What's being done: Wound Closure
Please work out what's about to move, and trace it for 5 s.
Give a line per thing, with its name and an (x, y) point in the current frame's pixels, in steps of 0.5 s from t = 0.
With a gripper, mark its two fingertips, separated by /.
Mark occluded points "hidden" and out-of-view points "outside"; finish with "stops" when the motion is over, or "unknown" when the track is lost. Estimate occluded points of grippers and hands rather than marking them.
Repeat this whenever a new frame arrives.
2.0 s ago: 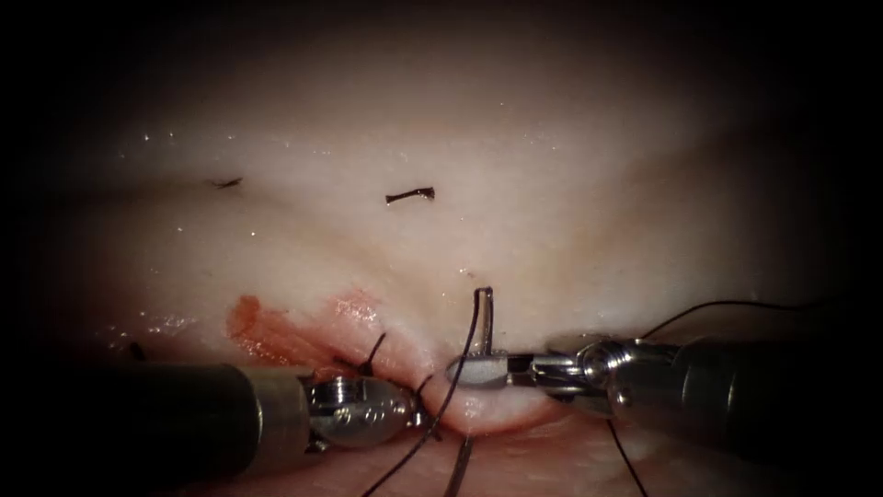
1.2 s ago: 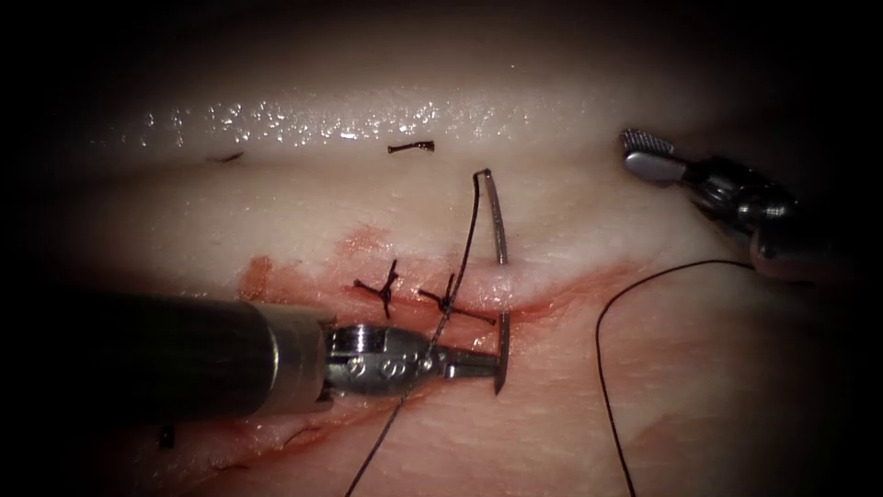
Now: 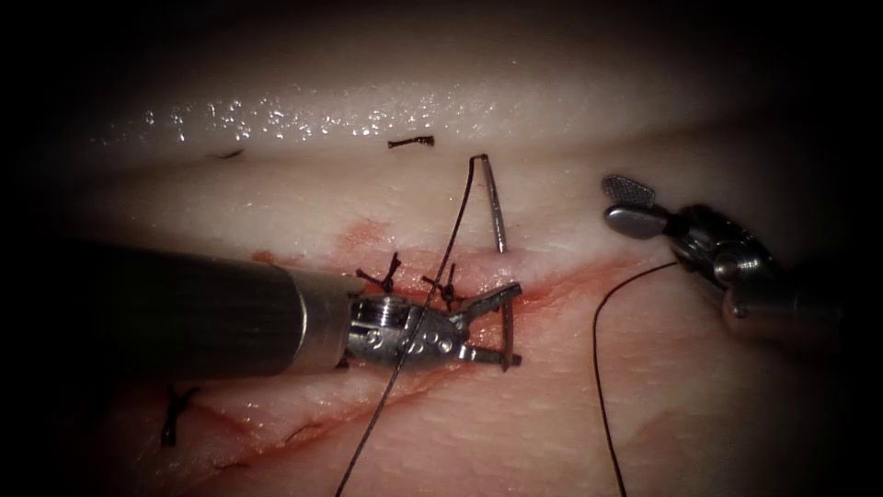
curved suture needle: (502, 260) (508, 258) (499, 360) (444, 410) (353, 359) (292, 229) (337, 235) (424, 288) (439, 258) (415, 199) (375, 174)
black suture thread: (513, 338) (509, 343) (519, 362) (511, 364) (479, 351) (431, 318) (479, 325) (518, 340) (525, 316) (517, 277) (516, 260)
left gripper: (520, 287)/(521, 360) (535, 308)/(537, 334) (525, 403)/(522, 429) (474, 446)/(467, 472) (387, 392)/(380, 418) (298, 261)/(289, 281) (322, 270)/(321, 294) (375, 325)/(376, 359) (366, 307)/(375, 354) (327, 259)/(344, 314) (289, 235)/(308, 282)
right gripper: (606, 215)/(603, 182) (604, 214)/(603, 193) (594, 223)/(594, 213) (583, 236)/(583, 225) (574, 245)/(573, 223) (529, 291)/(535, 221) (438, 371)/(447, 288) (432, 433)/(443, 343) (478, 440)/(499, 348) (494, 415)/(517, 344) (400, 394)/(404, 383)

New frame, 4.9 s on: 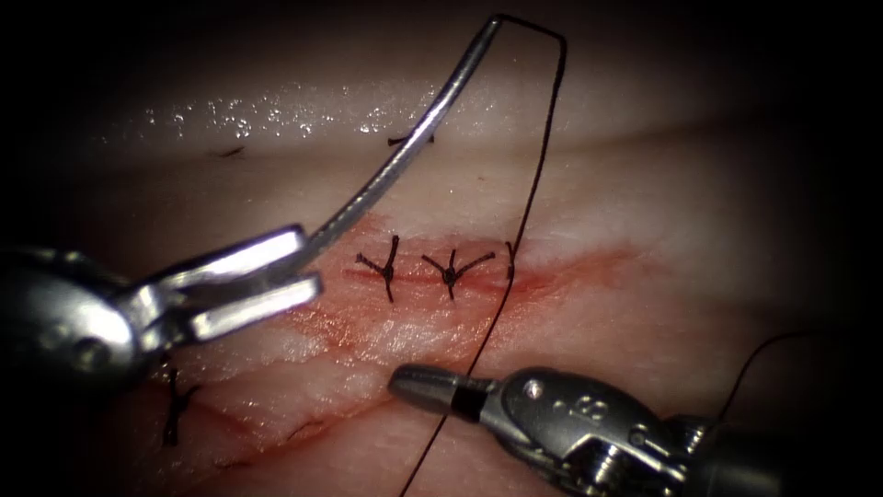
curved suture needle: (388, 177) (337, 180) (296, 242) (331, 311) (379, 256) (400, 213) (438, 241) (458, 270) (464, 278) (470, 287) (474, 291)
black suture thread: (517, 262) (521, 247) (563, 221) (582, 246) (587, 225) (594, 206) (610, 216) (623, 226) (625, 229) (627, 232) (632, 231)
left gripper: (301, 237)/(320, 286) (253, 240)/(271, 286) (211, 305)/(229, 346) (268, 366)/(284, 399) (325, 297)/(339, 327) (354, 262)/(372, 290) (406, 295)/(424, 319) (430, 321)/(446, 342) (434, 330)/(451, 352) (438, 339)/(455, 362) (442, 345)/(460, 368)
right gripper: (390, 387)/(395, 374) (495, 403)/(499, 393) (803, 373)/(807, 359) outside (647, 297)/(652, 286) (624, 359)/(626, 346) (581, 384)/(583, 369) (518, 347)/(522, 330) (502, 301)/(520, 277) (486, 255)/(517, 223) (467, 247)/(499, 211)

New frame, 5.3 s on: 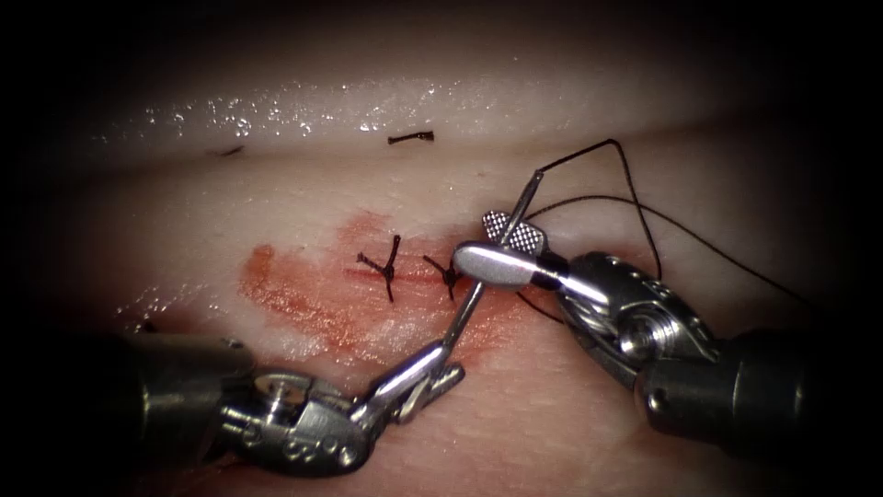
curved suture needle: (476, 293) (480, 302) (527, 309) (547, 308) (539, 291) (537, 272) (535, 253) (531, 236) (519, 237) (507, 239) (501, 267)
black suture thread: (636, 229) (636, 228) (646, 234) (643, 231) (627, 234) (625, 236) (623, 239) (620, 242) (611, 244) (602, 246) (588, 251)
left gripper: (443, 347)/(462, 370) (418, 330)/(468, 396) (404, 317)/(455, 424) (441, 338)/(442, 396) (503, 318)/(501, 329) (498, 302)/(495, 312) (493, 286)/(489, 295) (488, 273)/(483, 281) (481, 278)/(476, 291) (475, 284)/(470, 300) (468, 283)/(466, 305)
right gripper: (455, 257)/(484, 220) (461, 258)/(475, 237) (516, 259)/(523, 240) (540, 254)/(547, 226) (536, 237)/(543, 205) (531, 222)/(539, 191) (527, 207)/(535, 177) (521, 195)/(529, 165) (507, 199)/(515, 171) (493, 203)/(501, 177) (483, 242)/(489, 217)

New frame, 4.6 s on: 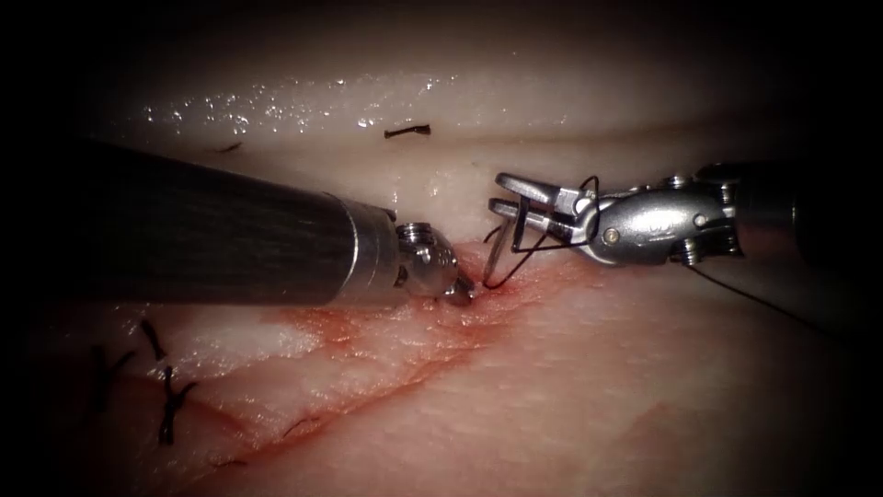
curved suture needle: (504, 239) (502, 267) (507, 256) (507, 249) (508, 241) (506, 239) (499, 240) (501, 248) (502, 265) (501, 287) (498, 280)
black suture thread: (600, 247) (587, 249) (589, 235) (587, 226) (592, 224) (589, 219) (577, 216) (573, 211) (571, 218) (571, 235) (566, 232)
left gripper: (473, 286)/(468, 302) (464, 288)/(463, 308) (457, 318)/(456, 333) (484, 361)/(484, 375) (494, 350)/(494, 363) (490, 354)/(490, 366) (488, 356)/(488, 369) (485, 364)/(485, 376) (474, 372)/(474, 383) (457, 381)/(457, 392) (454, 384)/(454, 395)
right gripper: (490, 204)/(497, 178) (484, 242)/(490, 217) (488, 225)/(495, 199) (488, 211)/(493, 186) (486, 205)/(489, 180) (483, 199)/(485, 174) (473, 195)/(476, 172) (473, 204)/(476, 183) (474, 220)/(478, 201) (475, 242)/(481, 222) (470, 242)/(480, 228)

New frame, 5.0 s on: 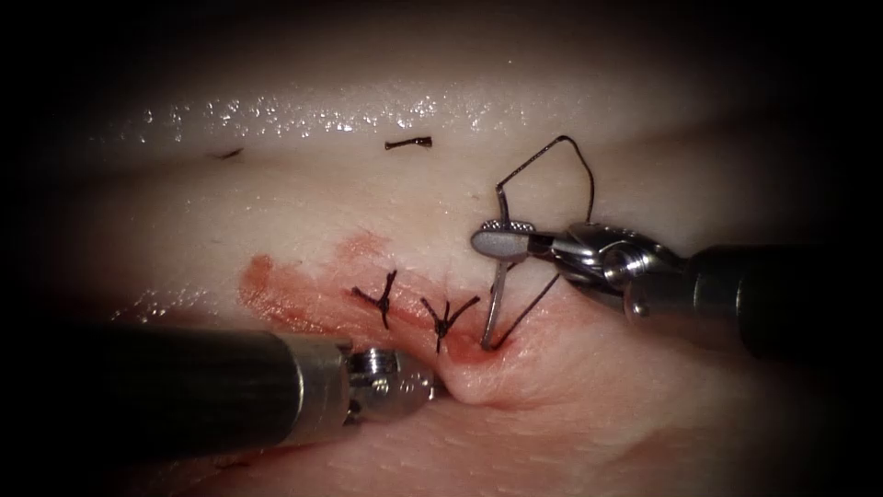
curved suture needle: (498, 280) (502, 283) (485, 298) (475, 325) (481, 377) (470, 371) (483, 314) (487, 296) (487, 297) (486, 307) (489, 343)
black suture thread: (566, 232) (574, 235) (559, 246) (555, 266) (580, 277) (562, 259) (583, 236) (584, 227) (578, 225) (574, 229) (577, 238)
left gripper: (454, 384)/(454, 395) (451, 387)/(451, 398) (447, 398)/(447, 409) (446, 409)/(446, 420) (443, 400)/(443, 411) (445, 372)/(445, 382) (470, 353)/(470, 366) (491, 322)/(494, 384) (511, 309)/(516, 394) (532, 328)/(536, 377) (542, 365)/(543, 393)
right gripper: (470, 242)/(480, 228) (477, 244)/(486, 236) (454, 259)/(462, 253) (438, 284)/(446, 279) (446, 343)/(453, 336) (419, 335)/(443, 314) (484, 313)/(506, 276) (527, 316)/(549, 250) (555, 319)/(578, 239) (580, 315)/(600, 248) (589, 318)/(606, 265)

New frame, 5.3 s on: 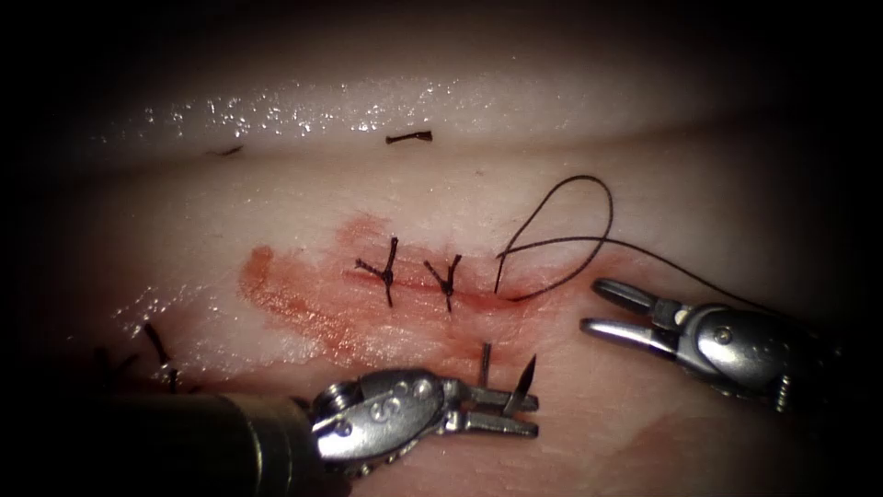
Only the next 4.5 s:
curved suture needle: (495, 387) (430, 435) (423, 459) (398, 464) (283, 386) (147, 289) (126, 285) (137, 297) (226, 293) hidden
black suture thread: (585, 247) (584, 262) (583, 268) (579, 270) (529, 272) (468, 274) (453, 277) (455, 282) (462, 348) (407, 311)
left gripper: (538, 403)/(537, 432) (461, 469)/(448, 486) outside outside outside (117, 302)/(130, 347) (123, 322)/(133, 366) (132, 334)/(143, 378) (246, 324)/(261, 364) (48, 197)/(68, 232)
right gripper: (581, 324)/(595, 284) (527, 384)/(543, 309) (475, 374)/(488, 296) (453, 343)/(456, 319) (439, 385)/(445, 343) (425, 445)/(438, 366) (453, 391)/(469, 314) (453, 334)/(455, 323) outside (484, 418)/(505, 340)

